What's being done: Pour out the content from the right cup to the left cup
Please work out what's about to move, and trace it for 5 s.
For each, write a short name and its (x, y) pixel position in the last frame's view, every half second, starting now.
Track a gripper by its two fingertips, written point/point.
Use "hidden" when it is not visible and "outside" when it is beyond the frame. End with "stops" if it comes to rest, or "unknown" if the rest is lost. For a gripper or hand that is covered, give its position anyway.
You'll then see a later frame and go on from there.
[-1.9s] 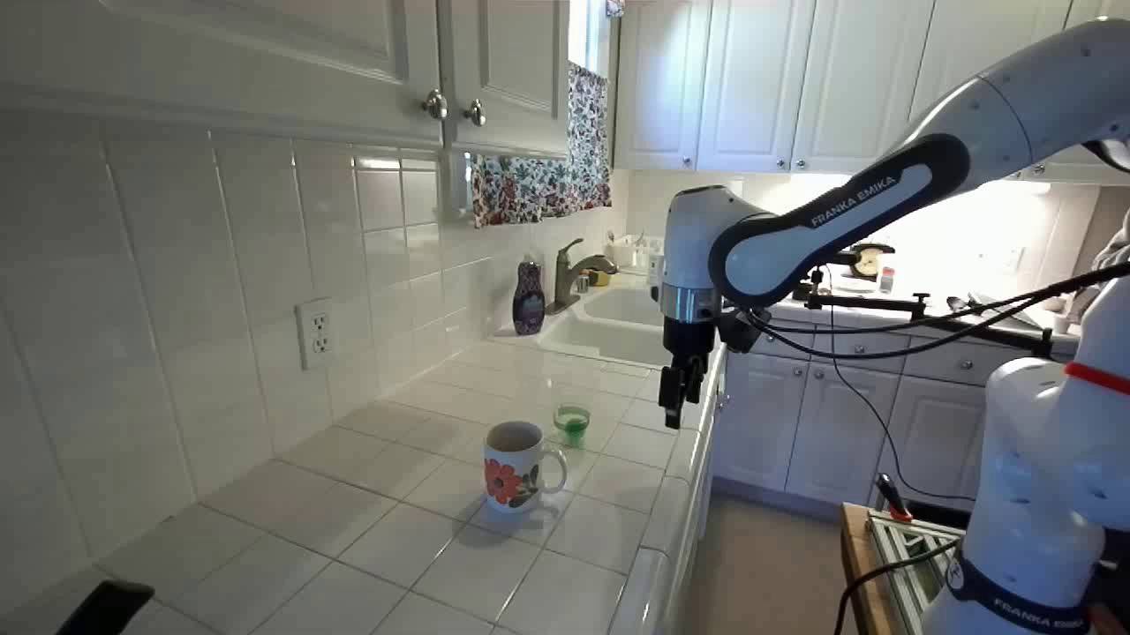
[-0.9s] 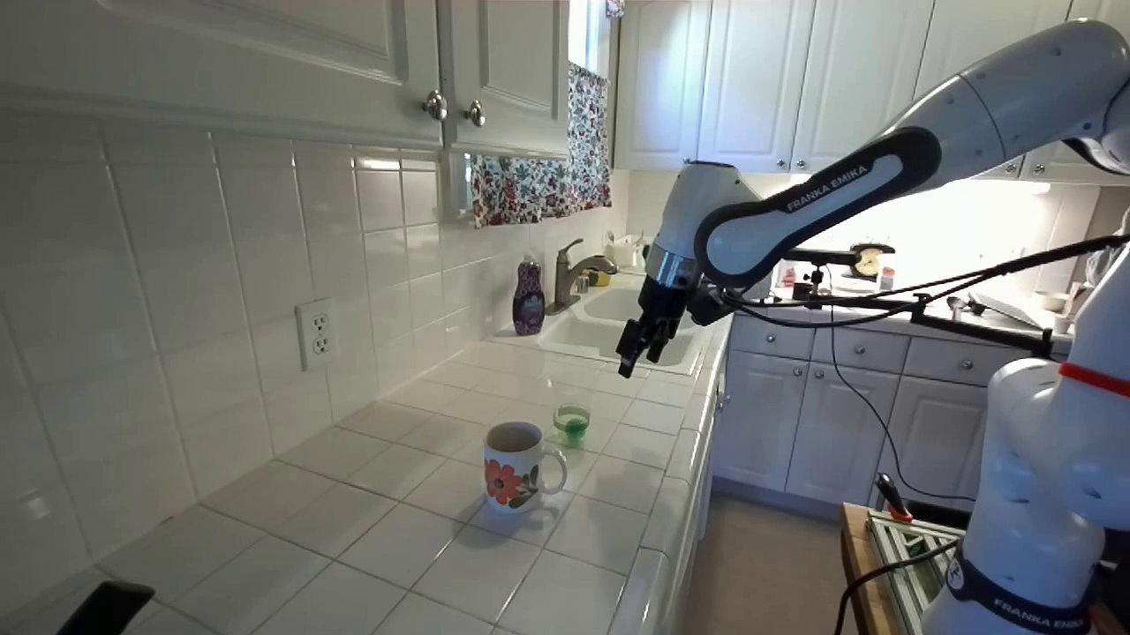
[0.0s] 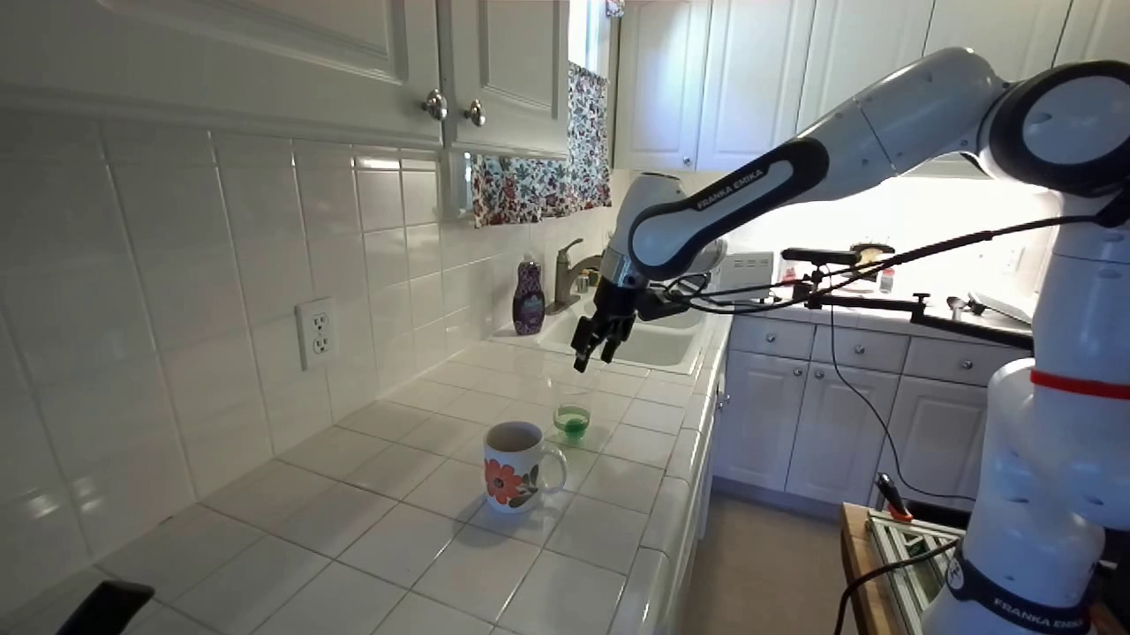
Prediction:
clear plastic cup: (572, 413) (569, 401) (549, 397) (529, 392) (508, 395) (499, 395) (491, 400) (494, 389) (502, 383) stops
small green piece: (574, 427) (571, 422) (550, 418) (529, 415) (512, 418) (503, 415) (494, 418) (498, 406) (506, 398) (509, 395) (512, 391)
gripper: (605, 359)/(580, 369) (584, 379)/(575, 382) (565, 368)/(563, 369) (534, 368)/(532, 369) (512, 371)/(511, 372) (502, 372)/(501, 374) (492, 375)/(491, 377) (491, 363)/(490, 365) (504, 357)/(503, 360) stops

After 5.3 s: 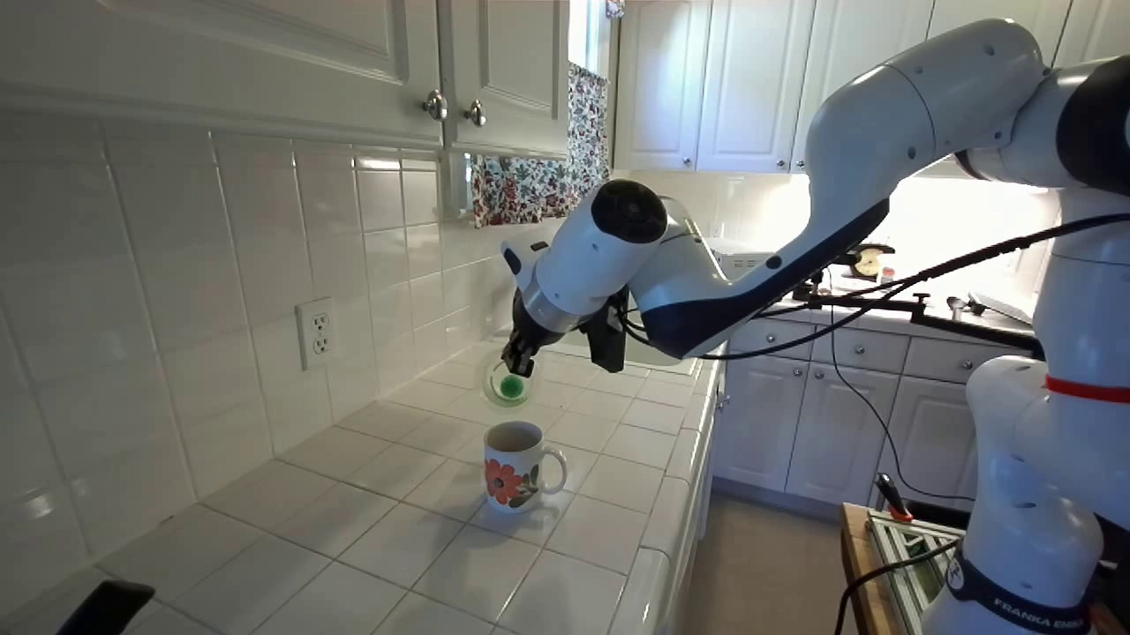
clear plastic cup: (507, 379) (505, 374) (509, 363) (514, 351) (519, 346) (521, 348) (520, 353) (518, 360) (515, 363) (512, 360) (508, 354)
small green piece: (510, 386) (509, 376) (511, 363) (514, 350) (518, 342) hidden hidden (517, 352) (512, 351) hidden hidden
gripper: (506, 352)/(506, 356) (504, 346)/(503, 350) (499, 335)/(499, 338) (510, 320)/(509, 324) (516, 315)/(516, 319) (520, 316)/(520, 320) (518, 322)/(518, 326) (513, 331)/(513, 334) (511, 328)/(511, 332) stops

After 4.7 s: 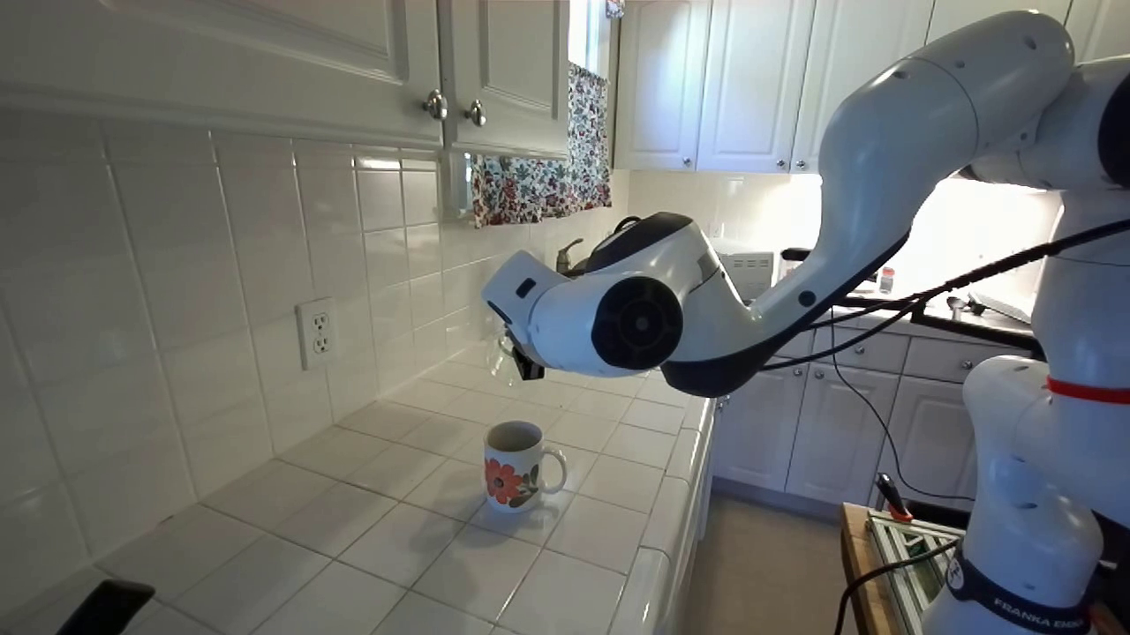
clear plastic cup: (510, 360) (507, 352) (522, 335) (539, 317) (535, 318) (539, 325) (573, 330) (580, 334) (587, 349) (595, 363) (606, 371)
gripper: (508, 326)/(508, 330) (504, 319)/(504, 323) (514, 292)/(513, 296) (545, 284)/(543, 287) (549, 292)/(548, 295) (550, 304)/(548, 306) (592, 311)/(590, 312) (596, 314)/(594, 315) (601, 333)/(598, 333) (611, 347)/(609, 347) (621, 357)/(618, 357)

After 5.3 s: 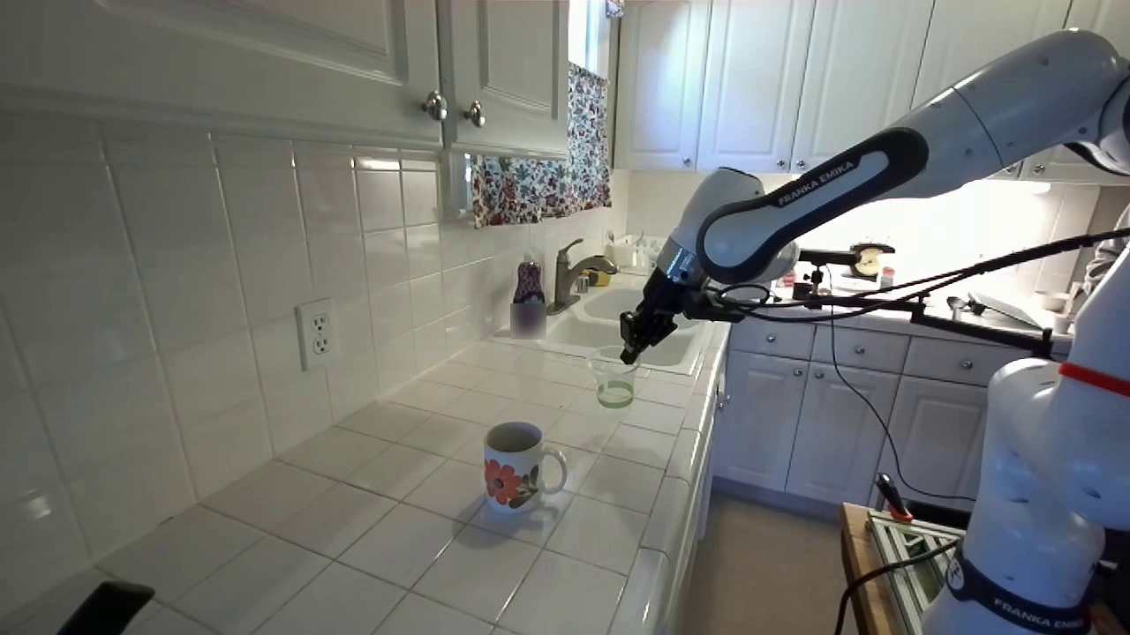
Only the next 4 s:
clear plastic cup: (613, 376) (613, 380) (613, 384) (614, 388) (620, 396) stops
gripper: (627, 360)/(625, 360) (626, 364)/(624, 364) (626, 366)/(624, 366) (628, 372)/(626, 372) (633, 379)/(629, 379) (643, 377)/(621, 376) (658, 364)/(626, 365) (688, 350)/(659, 358) (685, 346)/(665, 360)

